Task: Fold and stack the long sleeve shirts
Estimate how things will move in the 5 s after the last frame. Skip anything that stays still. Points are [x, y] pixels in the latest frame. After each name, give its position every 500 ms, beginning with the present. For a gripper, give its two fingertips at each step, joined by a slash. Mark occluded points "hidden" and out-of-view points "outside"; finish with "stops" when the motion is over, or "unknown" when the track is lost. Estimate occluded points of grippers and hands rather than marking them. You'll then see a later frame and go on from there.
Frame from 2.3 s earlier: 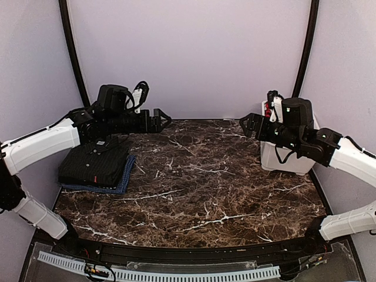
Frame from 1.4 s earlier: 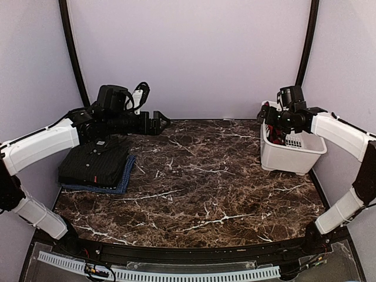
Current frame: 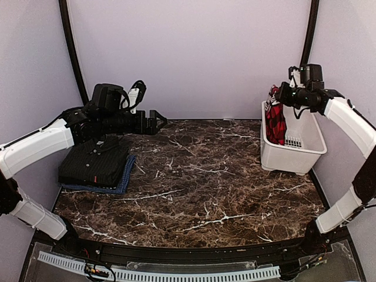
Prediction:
red and black plaid shirt: [276, 119] [234, 128] [197, 152] [207, 161] [217, 169] [221, 173] [193, 172] [180, 175] [185, 181] [187, 188] [189, 189]
robot's left gripper: [147, 121]/[167, 122] [147, 122]/[167, 123] [143, 125]/[163, 125] [145, 132]/[166, 133] [143, 136]/[164, 136] [146, 151]/[166, 148] [154, 167]/[171, 161] [151, 173]/[164, 168] [139, 182]/[152, 178] [137, 190]/[148, 186] [147, 188]/[157, 184]
robot's right gripper: [274, 95]/[274, 95] [232, 58]/[232, 58] [214, 122]/[219, 124] [212, 156]/[228, 153] [197, 184]/[211, 175] [205, 184]/[209, 182] [190, 157]/[191, 157] [203, 143]/[204, 143] [224, 189]/[224, 189] [216, 187]/[234, 180] [183, 165]/[200, 156]

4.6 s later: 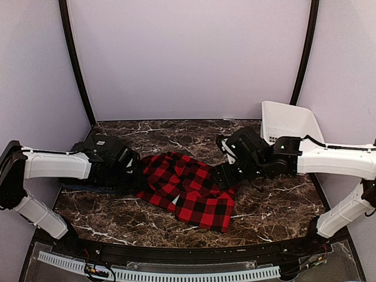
red and black plaid shirt: [187, 189] [189, 189] [190, 189] [190, 189] [189, 185] [187, 164] [190, 141] [191, 123] [184, 137] [181, 163] [185, 171]
robot's left gripper: [138, 191]/[150, 187] [151, 188]/[160, 184] [151, 190]/[160, 187] [156, 185]/[156, 185] [153, 182]/[153, 181] [147, 160]/[147, 160] [133, 113]/[133, 113] [118, 74]/[118, 74] [102, 52]/[103, 51] [140, 136]/[140, 136] [140, 132]/[140, 132]
robot's right gripper: [211, 178]/[230, 170] [174, 159]/[189, 150] [165, 164]/[177, 156] [166, 163]/[175, 158] [178, 161]/[178, 161] [199, 120]/[200, 120] [230, 78]/[230, 78] [254, 49]/[254, 49] [257, 35]/[257, 35] [229, 129]/[229, 129] [232, 125]/[232, 125]

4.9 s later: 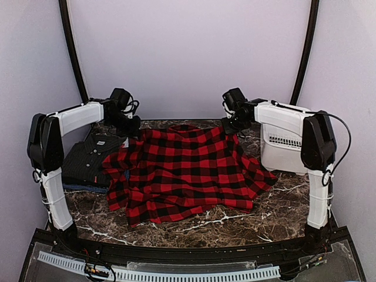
red and black plaid shirt: [184, 173] [188, 167] [192, 171] [192, 171] [192, 171] [192, 172] [192, 175] [192, 178] [192, 179] [192, 182] [193, 184]
robot's left gripper: [140, 134]/[140, 134] [142, 118]/[147, 117] [140, 125]/[154, 123] [144, 166]/[154, 166] [168, 200]/[173, 200] [166, 214]/[169, 214] [152, 222]/[156, 223] [151, 226]/[154, 227] [155, 224]/[159, 225] [162, 234]/[165, 235] [165, 204]/[172, 206]
robot's right gripper: [231, 128]/[231, 128] [231, 115]/[240, 114] [224, 130]/[237, 127] [237, 177]/[244, 175] [234, 200]/[238, 200] [233, 208]/[237, 207] [241, 222]/[245, 221] [239, 214]/[245, 213] [226, 213]/[233, 212] [237, 220]/[245, 220] [241, 206]/[251, 207]

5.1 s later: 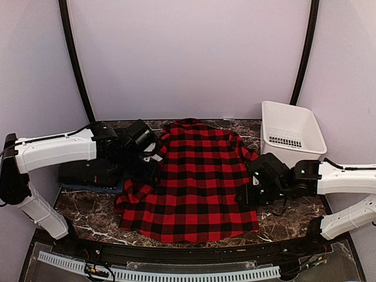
robot's left gripper: [151, 182]/[160, 183] [123, 172]/[133, 173] [128, 178]/[136, 178] [131, 164]/[131, 164] [124, 138]/[125, 138] [156, 145]/[156, 145] [186, 179]/[193, 176] [159, 161]/[169, 157] [138, 172]/[148, 168] [127, 191]/[137, 187] [112, 213]/[121, 209]
robot's right gripper: [235, 198]/[245, 199] [216, 189]/[226, 188] [213, 190]/[222, 189] [211, 190]/[221, 188] [207, 187]/[217, 185] [199, 180]/[209, 178] [200, 180]/[211, 178] [179, 185]/[194, 179] [168, 189]/[180, 181] [171, 190]/[178, 184] [175, 185]/[176, 185]

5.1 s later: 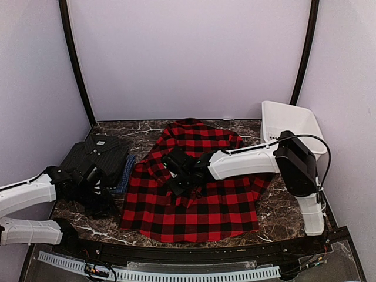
red and black plaid shirt: [195, 184] [195, 184] [195, 183] [197, 180] [201, 178] [205, 178] [207, 178] [208, 178] stops
robot's left gripper: [110, 216]/[119, 211] [113, 227]/[121, 223] [120, 226]/[123, 224] [127, 212]/[127, 212] [145, 204]/[145, 204] [170, 209]/[170, 209] [178, 218]/[178, 218] [180, 222]/[180, 222] [180, 226]/[180, 226] [180, 224]/[187, 227] [161, 160]/[168, 159]
robot's right gripper: [176, 183]/[176, 183] [174, 147]/[174, 147] [173, 118]/[174, 118] [184, 102]/[184, 102] [199, 78]/[199, 78] [211, 71]/[211, 71] [217, 77]/[217, 77] [225, 76]/[225, 76] [228, 87]/[228, 87] [231, 88]/[232, 88] [224, 104]/[224, 104]

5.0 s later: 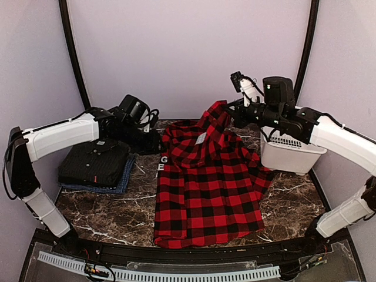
robot's left gripper: [160, 153]/[167, 151] [172, 134]/[178, 133] [172, 140]/[178, 140] [174, 142]/[177, 143] [176, 141]/[176, 141] [178, 127]/[179, 127] [180, 129]/[180, 129] [181, 128]/[181, 128] [178, 131]/[188, 129] [175, 123]/[186, 119] [183, 149]/[184, 149]
robot's right gripper: [223, 108]/[224, 107] [220, 146]/[220, 146] [217, 153]/[217, 153] [215, 155]/[215, 154] [215, 153]/[215, 153] [216, 145]/[216, 145] [224, 131]/[224, 131] [229, 119]/[230, 119] [225, 119]/[226, 119] [222, 114]/[222, 114] [215, 96]/[215, 96]

